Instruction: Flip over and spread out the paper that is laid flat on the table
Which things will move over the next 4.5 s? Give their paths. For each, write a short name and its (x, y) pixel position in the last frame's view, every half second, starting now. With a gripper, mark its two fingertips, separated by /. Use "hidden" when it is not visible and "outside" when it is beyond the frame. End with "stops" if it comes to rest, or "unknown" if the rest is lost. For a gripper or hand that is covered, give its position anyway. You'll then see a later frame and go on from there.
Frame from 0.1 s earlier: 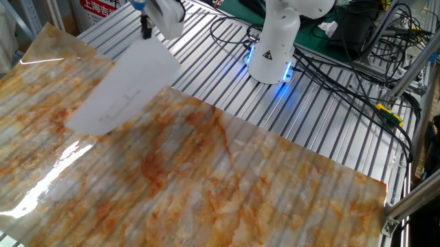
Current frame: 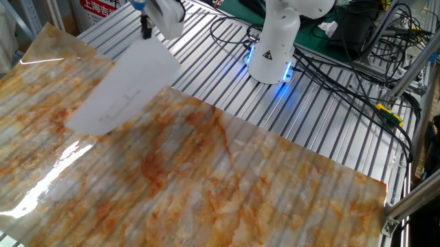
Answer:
white paper sheet: (124, 89) (130, 92) (136, 96) (141, 99) (147, 103) (153, 106) (150, 112) (142, 120) stops
gripper: (146, 37)/(146, 37) (156, 48)/(156, 48) (161, 53)/(161, 53) (169, 60)/(169, 60) (175, 65)/(175, 65) (178, 68)/(178, 68) (178, 68)/(178, 68) (178, 68)/(178, 68) (172, 58)/(186, 80) (173, 57)/(190, 78)

